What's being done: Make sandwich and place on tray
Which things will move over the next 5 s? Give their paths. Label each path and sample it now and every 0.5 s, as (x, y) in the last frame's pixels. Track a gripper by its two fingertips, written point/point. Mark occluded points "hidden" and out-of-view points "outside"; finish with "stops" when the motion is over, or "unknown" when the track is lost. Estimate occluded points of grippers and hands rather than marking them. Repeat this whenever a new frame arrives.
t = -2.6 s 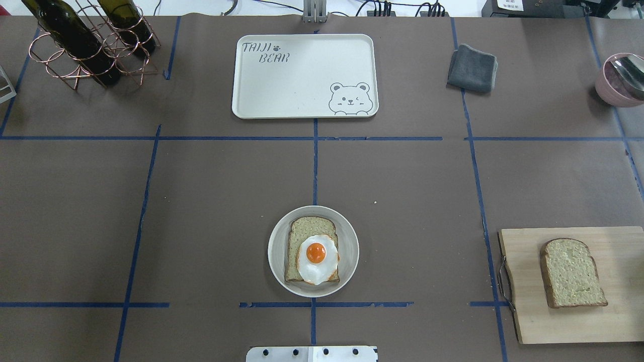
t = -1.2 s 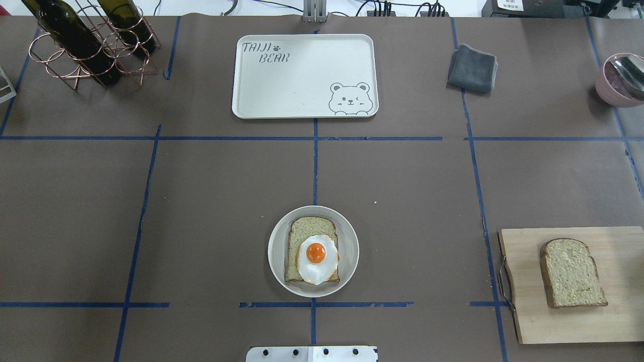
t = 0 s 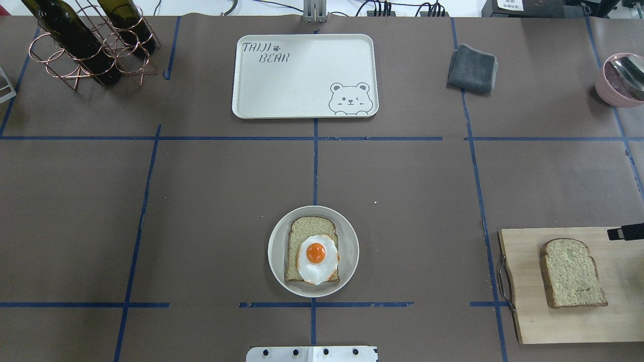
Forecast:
plain bread slice: (573, 273) (573, 273) (573, 273) (573, 273) (571, 273) (570, 273) (569, 274) (564, 272) (559, 271) (532, 247) (452, 214)
robot's right gripper: (609, 235)/(641, 232) (581, 249)/(609, 246) (578, 257)/(603, 255) (581, 259)/(599, 258) (584, 260)/(590, 259) (582, 261)/(589, 260) (581, 262)/(587, 261) (582, 262)/(584, 261) (581, 263)/(582, 262) (560, 237)/(561, 237) (479, 196)/(480, 196)

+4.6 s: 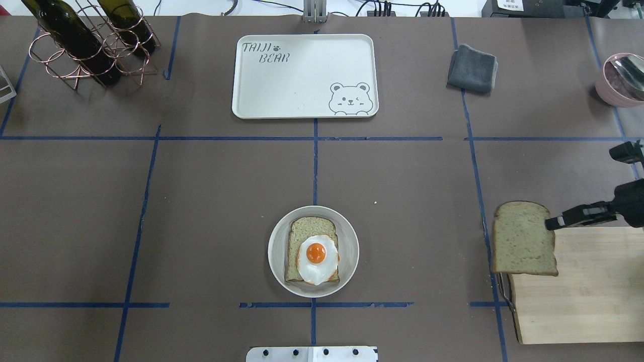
plain bread slice: (523, 238) (432, 208) (354, 221) (322, 244) (317, 243) (312, 242) stops
robot's right gripper: (547, 227)/(548, 227) (454, 192)/(455, 192) (371, 208)/(373, 208) (341, 231)/(342, 231) (331, 233)/(333, 233) (332, 229)/(333, 228) (327, 223)/(348, 221) (351, 192)/(386, 192) (426, 155)/(460, 149) (557, 135)/(589, 121) outside

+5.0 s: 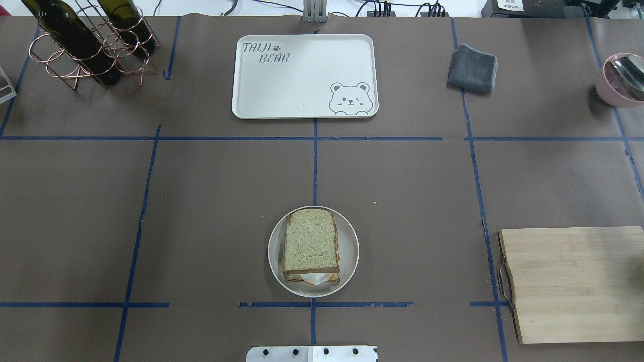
plain bread slice: (310, 241) (310, 241) (310, 241) (310, 241) (310, 241) (310, 241) (310, 241) (310, 241) (310, 241) (309, 234) (306, 212)
round white plate: (313, 251) (313, 251) (313, 251) (313, 251) (313, 251) (313, 251) (313, 251) (313, 251) (313, 251) (312, 244) (309, 222)
bread slice with egg: (312, 249) (312, 249) (312, 249) (312, 249) (312, 249) (312, 249) (312, 249) (312, 249) (312, 249) (311, 243) (308, 222)
fried egg: (317, 258) (317, 258) (317, 258) (317, 258) (317, 258) (317, 258) (317, 258) (317, 258) (317, 258) (316, 252) (313, 230)
robot's left gripper: outside outside outside (25, 120)/(58, 133) (149, 196)/(185, 196) (229, 231)/(264, 226) (251, 239)/(276, 235) (259, 241)/(272, 239) (265, 250)/(278, 248) (270, 253)/(277, 253) (275, 252)/(277, 252)

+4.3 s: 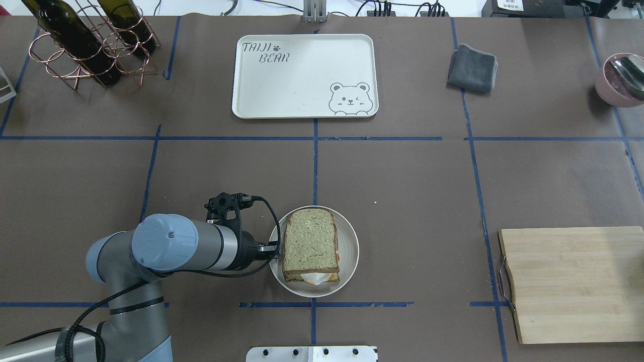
plain bread slice: (310, 241) (307, 219) (304, 197) (301, 163) (303, 104) (312, 71) (309, 63) stops
round white plate: (313, 251) (310, 230) (307, 208) (304, 175) (305, 117) (314, 84) (311, 75) stops
bread slice with egg: (312, 249) (309, 229) (306, 208) (303, 176) (305, 118) (314, 85) (312, 77) stops
fried egg: (317, 258) (314, 237) (310, 216) (307, 183) (309, 124) (317, 89) (315, 81) stops
robot's left gripper: (269, 253)/(277, 252) (275, 253)/(276, 253) (274, 237)/(275, 237) (261, 181)/(263, 180) (265, 119)/(266, 119) (278, 84)/(279, 84) (273, 79)/(275, 79) (263, 77)/(278, 73) (246, 64)/(278, 59) (182, 74)/(217, 76) (52, 73)/(90, 87)

